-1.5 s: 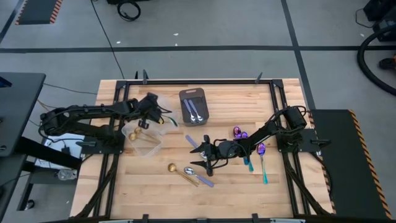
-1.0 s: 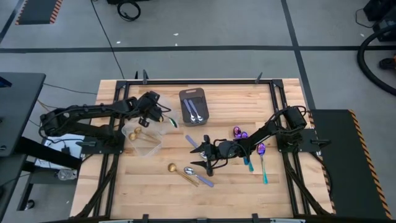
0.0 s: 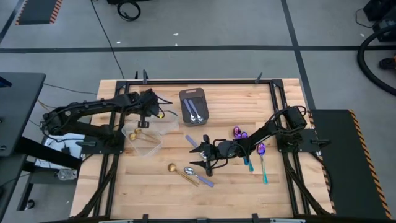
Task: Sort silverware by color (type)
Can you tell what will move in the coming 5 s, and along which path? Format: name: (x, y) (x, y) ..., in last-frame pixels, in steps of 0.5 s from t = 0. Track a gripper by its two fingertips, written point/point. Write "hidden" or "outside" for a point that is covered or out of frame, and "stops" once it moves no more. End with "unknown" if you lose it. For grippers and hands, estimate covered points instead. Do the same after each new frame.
robot's left gripper: (151, 111)/(151, 111) (151, 113)/(151, 114) (155, 106)/(155, 113) (165, 108)/(166, 115) (174, 127)/(174, 135) (176, 139)/(175, 147) (175, 149)/(173, 156) (173, 155)/(171, 162) (173, 157)/(172, 164) (176, 162)/(175, 170) (183, 166)/(181, 174)
robot's right gripper: (189, 163)/(189, 153) (190, 163)/(189, 153) (190, 163)/(190, 153) (190, 163)/(190, 153) (190, 162)/(190, 152) (192, 160)/(192, 151) (192, 156)/(193, 147) stops

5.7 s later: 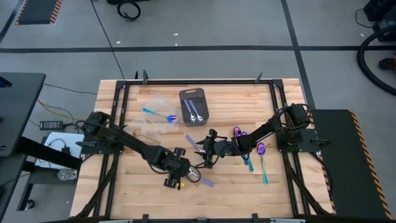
gold spoon: (183, 174) (183, 174) (183, 171) (179, 165) hidden hidden hidden (158, 134) (158, 134) (154, 135) (150, 135)
robot's left gripper: (184, 167)/(182, 175) (182, 166)/(180, 174) (178, 170)/(178, 170) (175, 166)/(175, 166) (170, 154)/(170, 154) (168, 142)/(168, 143) (157, 137)/(157, 138) (151, 132)/(151, 132) (154, 132)/(154, 133) (149, 130)/(148, 131) (148, 129)/(147, 129)

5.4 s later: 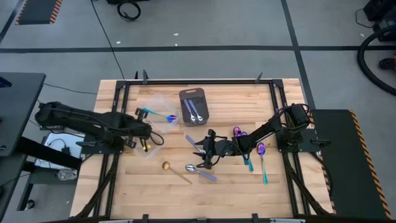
robot's left gripper: (144, 127)/(144, 127) (143, 125)/(143, 126) (140, 129)/(139, 129) (139, 132)/(139, 132) (140, 133)/(139, 135) (143, 123)/(141, 129) (164, 126)/(163, 132) (175, 140)/(174, 147) (179, 146)/(179, 152) (180, 158)/(178, 164) (176, 159)/(174, 165)

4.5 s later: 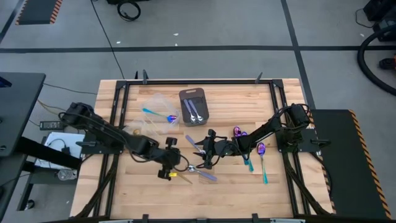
gold spoon: (176, 172) (176, 172) (176, 172) (176, 172) (176, 172) hidden hidden hidden hidden hidden (147, 138)
robot's left gripper: (180, 158)/(178, 164) (176, 159)/(174, 165) (170, 159)/(169, 165) (169, 164)/(167, 169) (175, 166)/(173, 171) (172, 169)/(172, 170) (167, 166)/(167, 166) (165, 161)/(165, 161) (158, 148)/(158, 148) (150, 139)/(150, 139) (144, 135)/(144, 136)

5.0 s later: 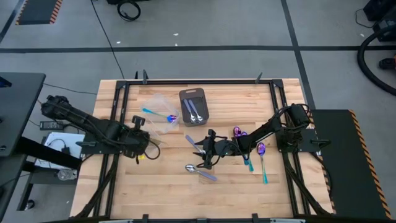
robot's left gripper: (144, 135)/(144, 136) (139, 134)/(139, 134) (138, 134)/(137, 134) (137, 134)/(137, 135) (137, 136)/(137, 137) (139, 129)/(138, 134) (168, 134)/(168, 139) (177, 142)/(177, 148) (183, 146)/(183, 152) (185, 145)/(185, 150) (181, 158)/(181, 163)
robot's right gripper: (193, 153)/(194, 144) (193, 153)/(195, 144) (193, 153)/(195, 144) (193, 153)/(194, 144) (193, 153)/(194, 144) (193, 153)/(194, 144) (195, 154)/(196, 145) (208, 147)/(210, 139) (229, 145)/(233, 138) (243, 136)/(246, 129) (244, 134)/(245, 128)

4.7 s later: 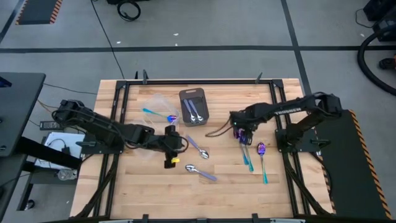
iridescent spoon with teal handle: (247, 151) (247, 149) (251, 146) (248, 144) (244, 143) (232, 141) (216, 140) (204, 138) (199, 137) (195, 136) (193, 136)
robot's left gripper: (184, 146)/(185, 152) (177, 165)/(177, 170) (174, 171)/(173, 176) (173, 168)/(172, 173) (174, 164)/(174, 170) (175, 160)/(175, 165) (177, 151)/(178, 158) (177, 142)/(180, 152) (181, 136)/(185, 145) (189, 134)/(193, 143) (194, 137)/(195, 140)
robot's right gripper: (245, 134)/(246, 128) (244, 137)/(244, 132) (242, 136)/(242, 135) (243, 134)/(243, 133) (239, 129)/(239, 129) (225, 128)/(225, 128) (209, 124)/(209, 124) (202, 128)/(202, 128) stops

